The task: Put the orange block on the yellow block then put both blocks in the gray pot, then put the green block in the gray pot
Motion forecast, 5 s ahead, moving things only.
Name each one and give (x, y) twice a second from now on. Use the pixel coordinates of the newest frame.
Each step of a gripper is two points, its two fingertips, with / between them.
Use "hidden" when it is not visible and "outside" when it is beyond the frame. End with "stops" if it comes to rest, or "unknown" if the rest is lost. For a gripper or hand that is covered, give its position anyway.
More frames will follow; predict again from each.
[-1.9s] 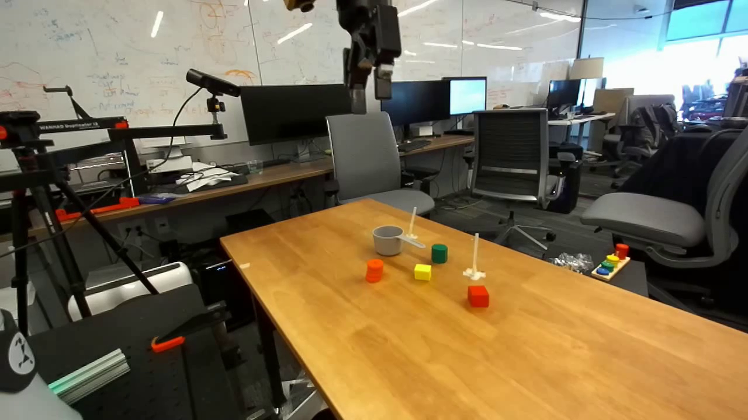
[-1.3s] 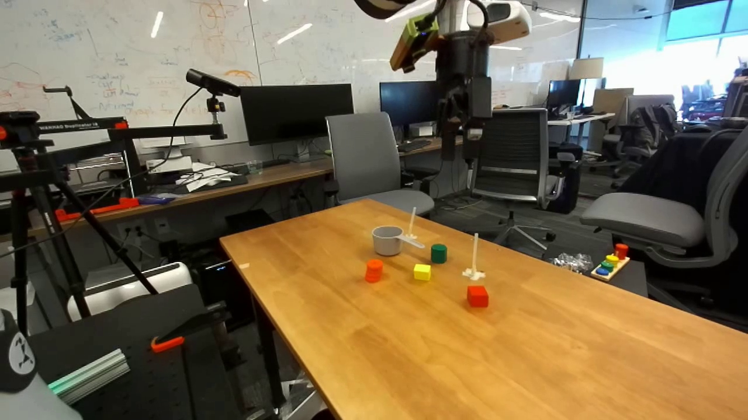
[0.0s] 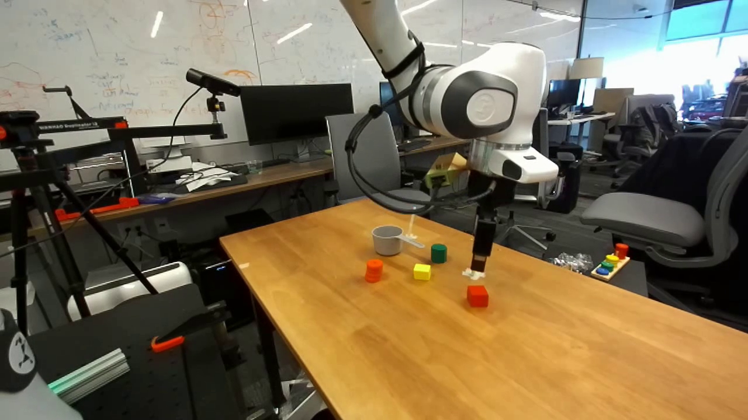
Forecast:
red-orange cube block: (478, 296) (478, 296) (478, 296) (478, 296) (478, 296) (473, 284) (466, 271) (460, 257) (452, 252) (444, 251) (438, 255)
gripper: (478, 271)/(479, 248) (477, 293)/(477, 273) (489, 279)/(485, 263) (482, 288)/(477, 272) (481, 301)/(476, 285) (485, 300)/(484, 293) (501, 296)/(500, 288) (463, 258)/(462, 251) (453, 246)/(452, 240) (448, 250)/(447, 244) (442, 253)/(443, 247)

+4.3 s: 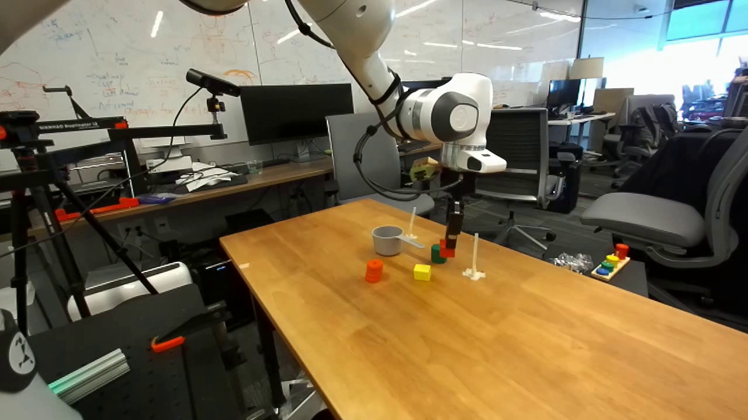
red-orange cube block: (448, 249) (440, 253) (436, 257) (432, 259) (428, 261) stops
gripper: (451, 248)/(450, 242) (444, 251)/(444, 246) (440, 256)/(441, 250) (435, 258)/(437, 253) (431, 258)/(434, 253) (427, 260)/(430, 255) (423, 263)/(428, 256) (421, 264)/(430, 252) stops

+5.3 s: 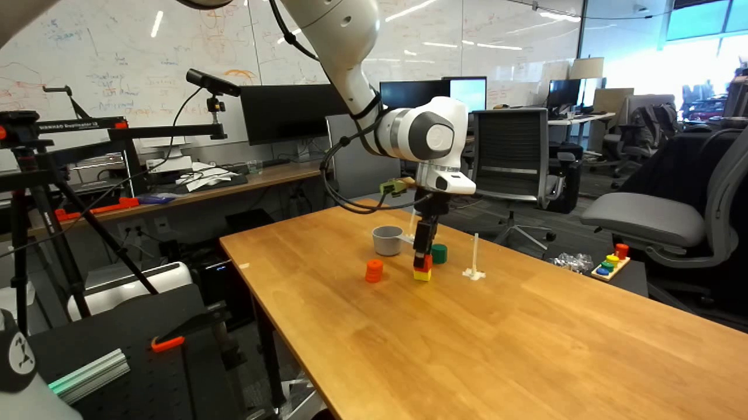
red-orange cube block: (423, 262) (423, 262) (423, 262) (423, 262) (423, 262) (423, 262) (424, 261) (427, 258) (427, 244) (414, 230) (396, 225)
yellow cube block: (422, 272) (422, 272) (422, 272) (422, 272) (422, 272) (422, 273) (424, 273) (427, 269) (427, 255) (413, 240) (394, 234)
gripper: (419, 268)/(426, 255) (418, 267)/(424, 255) (421, 268)/(427, 256) (422, 271)/(428, 258) (417, 281)/(423, 269) (419, 287)/(421, 276) (423, 284)/(424, 278) (425, 282)/(425, 276) (428, 264)/(428, 258) (413, 245)/(414, 239) (392, 244)/(393, 239)

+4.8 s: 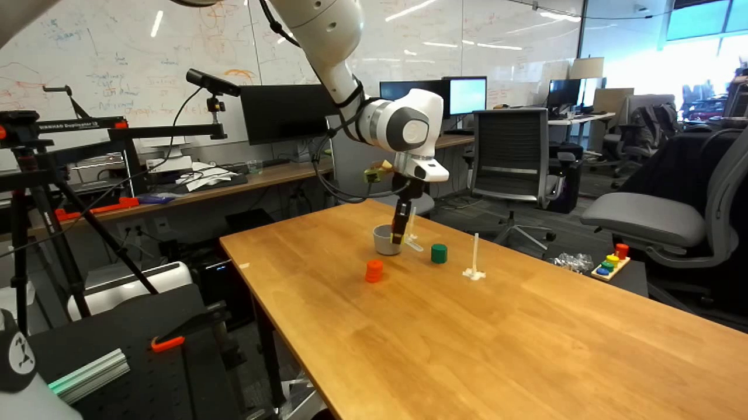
gripper: (396, 245)/(397, 239) (389, 239)/(390, 234) (385, 231)/(386, 226) (388, 229)/(388, 223) (393, 236)/(395, 223) (429, 245)/(432, 232) (441, 244)/(441, 235) (444, 245)/(447, 233) (441, 254)/(450, 238) (431, 251)/(443, 235) (430, 255)/(446, 239)

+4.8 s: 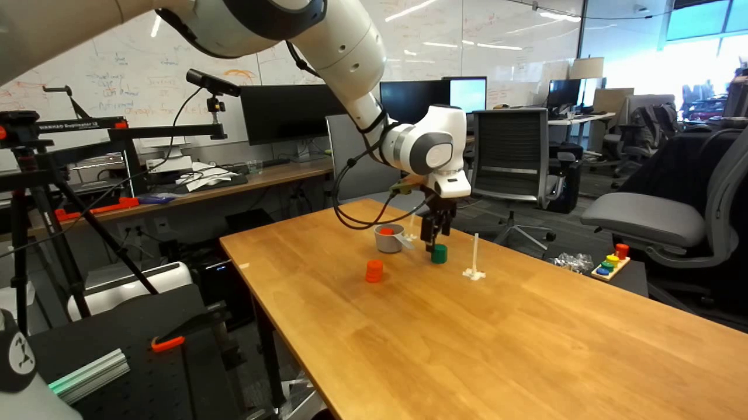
green cylinder block: (438, 253) (438, 253) (436, 244) (434, 234) (426, 222) (418, 210) (409, 212) (405, 216) (403, 217) (409, 217) (416, 217)
gripper: (431, 252)/(445, 236) (430, 261)/(445, 247) (435, 262)/(442, 255) (432, 246)/(439, 240) (419, 225)/(425, 218) (413, 219)/(420, 212) (405, 220)/(413, 214) (400, 223)/(407, 217) (398, 224)/(406, 218) (407, 226)/(415, 220) (413, 225)/(421, 219)

